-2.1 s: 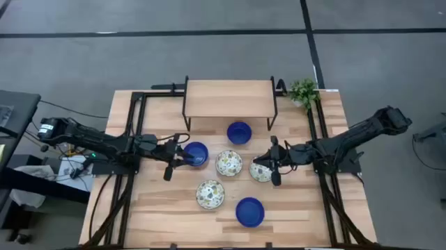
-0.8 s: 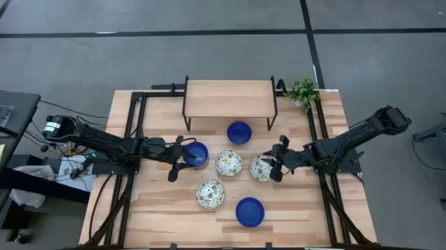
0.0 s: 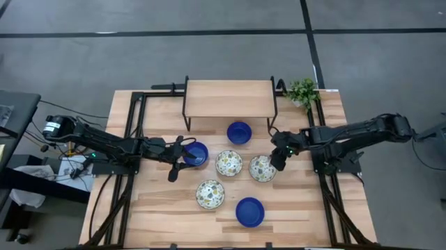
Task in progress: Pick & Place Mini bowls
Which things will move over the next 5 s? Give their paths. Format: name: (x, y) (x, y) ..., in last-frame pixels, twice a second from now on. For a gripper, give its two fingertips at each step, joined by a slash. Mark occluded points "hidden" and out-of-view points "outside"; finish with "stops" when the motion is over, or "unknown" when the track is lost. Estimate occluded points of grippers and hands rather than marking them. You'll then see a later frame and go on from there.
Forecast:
robot's right gripper: (271, 156)/(272, 152) (270, 158)/(272, 155) (270, 162)/(271, 159) (269, 163)/(271, 160) (270, 162)/(270, 161) (268, 162)/(269, 159) (263, 161)/(265, 157) (266, 161)/(267, 157) stops

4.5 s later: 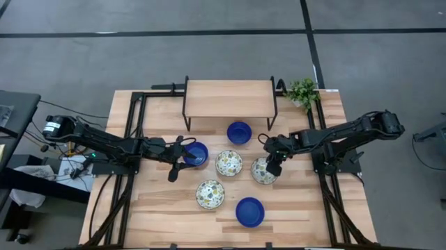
floral patterned mini bowl: (264, 171) (265, 171) (265, 171) (263, 169) (262, 167) (259, 163) (254, 148) (252, 118) (256, 95) stops
robot's right gripper: (268, 159)/(268, 159) (268, 160)/(268, 160) (268, 161)/(269, 159) (268, 162)/(269, 162) (265, 157)/(265, 157) (262, 149)/(262, 149) (256, 138)/(256, 138) (258, 102)/(258, 102) (264, 89)/(264, 89) stops

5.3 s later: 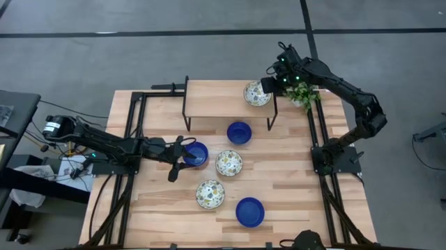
robot's left gripper: (197, 159)/(196, 166) (197, 159)/(196, 166) (197, 159)/(196, 166) (197, 159)/(196, 166) (197, 159)/(196, 166) (200, 163)/(200, 170) (205, 173)/(204, 179) (205, 174)/(204, 181) (205, 173)/(205, 180) (204, 182)/(202, 189) (202, 187)/(199, 193)
robot's right gripper: (267, 89)/(267, 89) (266, 90)/(267, 89) (266, 89)/(268, 89) (266, 89)/(270, 87) (269, 81)/(273, 79) (265, 102)/(267, 99) (259, 143)/(259, 138) (255, 162)/(256, 157) (250, 160)/(252, 155) (247, 170)/(249, 165) (247, 171)/(249, 167)

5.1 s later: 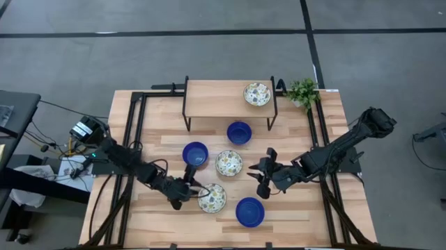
robot's left gripper: (202, 187)/(199, 192) (197, 194)/(194, 200) (194, 192)/(191, 199) (198, 196)/(194, 202) (198, 197)/(193, 202) (199, 197)/(194, 200) (204, 196)/(199, 199) (205, 198)/(199, 201) (203, 200)/(202, 200) stops

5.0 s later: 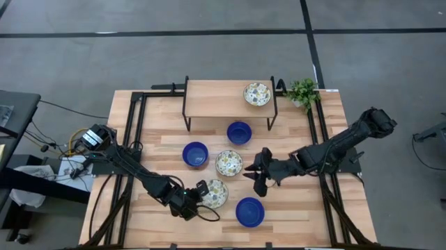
floral patterned mini bowl: (214, 194) (220, 184) (226, 174) (231, 166) stops
robot's left gripper: (203, 200)/(203, 200) (209, 196)/(209, 197) (218, 186)/(218, 186) (222, 174)/(222, 174) (223, 174)/(223, 174) (222, 174)/(222, 174) (222, 174)/(222, 174) (222, 174)/(222, 174) (222, 174)/(222, 174) (223, 175)/(223, 175) (225, 172)/(225, 172)
robot's right gripper: (243, 174)/(244, 170) (241, 163)/(242, 158) (245, 153)/(246, 149) (236, 140)/(237, 136) (243, 144)/(244, 140) (242, 153)/(243, 148) (242, 153)/(243, 149) (238, 155)/(239, 151) (242, 161)/(244, 153) stops

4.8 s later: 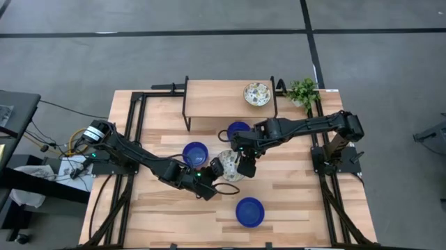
floral patterned mini bowl: (231, 166) (235, 165) (238, 165) (239, 165) (241, 168) (244, 162) (250, 142) (254, 114) (255, 88) (256, 91) (257, 92)
robot's left gripper: (224, 173)/(224, 173) (226, 172)/(226, 172) (229, 173)/(229, 173) (230, 172)/(230, 173) (230, 171)/(228, 175) (220, 166)/(218, 174) (203, 150)/(203, 158) (201, 154)/(201, 162) stops
robot's right gripper: (243, 163)/(245, 155) (243, 162)/(245, 156) (243, 156)/(243, 156) (243, 155)/(243, 155) (244, 157)/(244, 157) (246, 158)/(246, 158) (255, 141)/(255, 141) (260, 94)/(260, 94) (262, 86)/(262, 86) (266, 88)/(267, 88) (266, 89)/(267, 88)

